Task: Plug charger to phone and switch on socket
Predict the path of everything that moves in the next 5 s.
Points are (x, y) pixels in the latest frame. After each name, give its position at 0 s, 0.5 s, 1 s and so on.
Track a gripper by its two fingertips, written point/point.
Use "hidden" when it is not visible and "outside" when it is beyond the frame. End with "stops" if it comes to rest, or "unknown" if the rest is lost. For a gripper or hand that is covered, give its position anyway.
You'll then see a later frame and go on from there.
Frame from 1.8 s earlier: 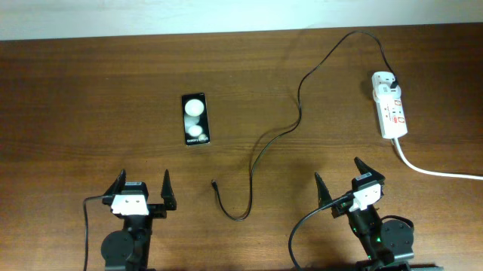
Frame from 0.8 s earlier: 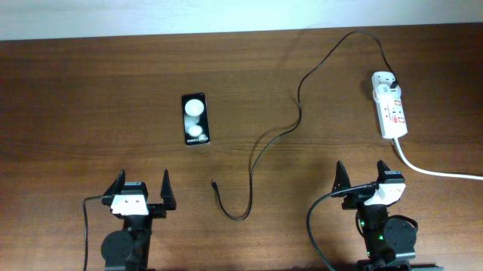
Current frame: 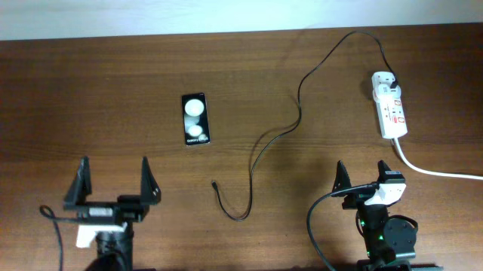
black Galaxy phone: (195, 119) (195, 119) (195, 119) (195, 119) (190, 124) (185, 129) (182, 133) (183, 135) (183, 138) (186, 139) (214, 132)
robot's left gripper: (86, 157)/(141, 156) (123, 99)/(169, 104) (177, 107)/(213, 104) (179, 131)/(210, 125) (186, 127)/(209, 122) (183, 126)/(206, 124) (187, 125)/(210, 122) (160, 129)/(192, 130) (175, 136)/(197, 137) (178, 136)/(200, 137) (207, 137)/(227, 129)

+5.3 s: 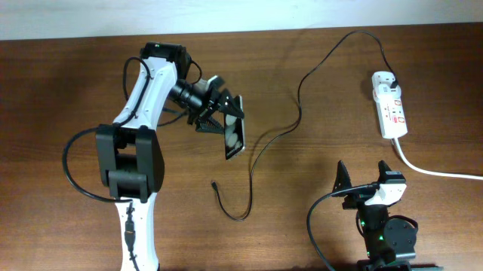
black Galaxy phone: (235, 128) (244, 118) (249, 111) (250, 108) (250, 108) (249, 110) (278, 126) (295, 152) (249, 157) (239, 150) (227, 142)
robot's left gripper: (227, 131)/(242, 117) (242, 118)/(250, 99) (246, 114)/(251, 92) (246, 114)/(251, 91) (246, 113)/(251, 91) (245, 114)/(250, 92) (211, 109)/(219, 83) (82, 232)/(137, 237) (222, 157)/(219, 139) (233, 148)/(230, 137) (230, 141)/(230, 141)
robot's right gripper: (341, 162)/(379, 162) (341, 162)/(379, 162) (291, 206)/(306, 189) (296, 179)/(319, 173) (243, 143)/(283, 129) (241, 119)/(249, 117) (318, 134)/(318, 134) (283, 158)/(284, 158) (267, 158)/(267, 159) (243, 164)/(243, 164) (241, 161)/(244, 170)

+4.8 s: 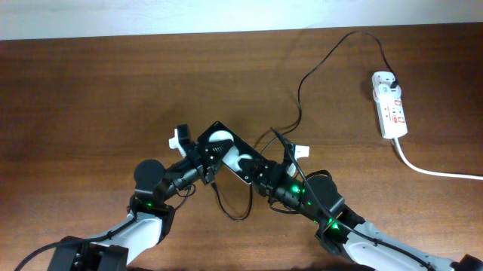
black Galaxy phone: (232, 153) (221, 132) (221, 136) (174, 123) (162, 120) (187, 121) (247, 116) (227, 120) stops
black charger cable: (294, 126) (294, 126) (294, 126) (294, 126) (294, 126) (309, 131) (315, 129) (314, 125) stops
robot's left gripper: (231, 142)/(231, 142) (219, 113)/(219, 113) (228, 128)/(228, 128) (163, 110)/(163, 110) (163, 112)/(163, 112) (163, 112)/(163, 112) (251, 107)/(251, 107) (231, 110)/(231, 110) stops
robot's right gripper: (241, 162)/(241, 162) (236, 178)/(250, 177) (270, 222)/(298, 216) (230, 215)/(254, 199) (211, 202)/(227, 190) (231, 195)/(231, 195) (254, 197)/(254, 197) (245, 181)/(246, 181) (241, 178)/(242, 178) (245, 175)/(245, 175) (245, 175)/(245, 175)

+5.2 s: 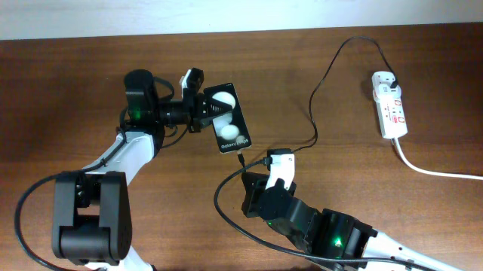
black Galaxy phone: (227, 118) (226, 118) (224, 116) (225, 118) (228, 119) (229, 119) (230, 118) (238, 120) (272, 116) (252, 137) (239, 139)
robot's left gripper: (231, 108)/(231, 108) (231, 109)/(231, 108) (228, 107)/(228, 107) (230, 109)/(230, 109) (232, 110)/(232, 110) (238, 112)/(238, 112) (239, 110)/(239, 110) (239, 108)/(239, 108) (279, 108)/(279, 107) (254, 132)/(254, 132) (245, 132)/(264, 122)
robot's right gripper: (245, 175)/(245, 175) (242, 175)/(242, 175) (242, 175)/(242, 175) (242, 175)/(242, 175) (241, 174)/(242, 174) (238, 172)/(245, 170) (243, 170)/(244, 170) (235, 169)/(244, 166) (328, 209)/(364, 193) stops

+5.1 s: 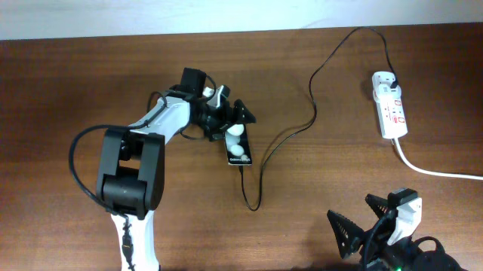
robot's left gripper: (235, 134)/(255, 121) (231, 132)/(258, 128) (184, 129)/(219, 130) (110, 197)/(156, 191) (74, 225)/(125, 213) (53, 254)/(106, 233) outside/(90, 252) stops
robot's right gripper: (329, 212)/(366, 197) (330, 212)/(366, 198) (331, 214)/(367, 201) (321, 208)/(351, 206) (328, 181)/(329, 181) (360, 193)/(360, 193) (445, 127)/(445, 127) (407, 91)/(407, 91) (402, 100)/(402, 100) (395, 103)/(395, 103) (448, 115)/(448, 115)

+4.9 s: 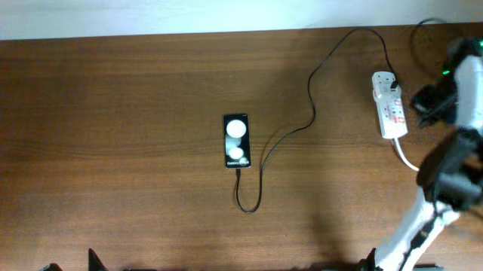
robot's left gripper: outside/(90, 252) outside/(88, 263) outside/(88, 263) outside/(88, 263) outside/(88, 263) outside/(88, 263) outside/(88, 263) (37, 238)/(89, 217) (111, 175)/(149, 164) (114, 178)/(151, 167) (115, 178)/(151, 167)
robot's right gripper: (416, 127)/(417, 128) outside (413, 101)/(413, 101) (398, 99)/(398, 99) (390, 105)/(390, 105) outside outside outside outside outside (353, 154)/(386, 151)

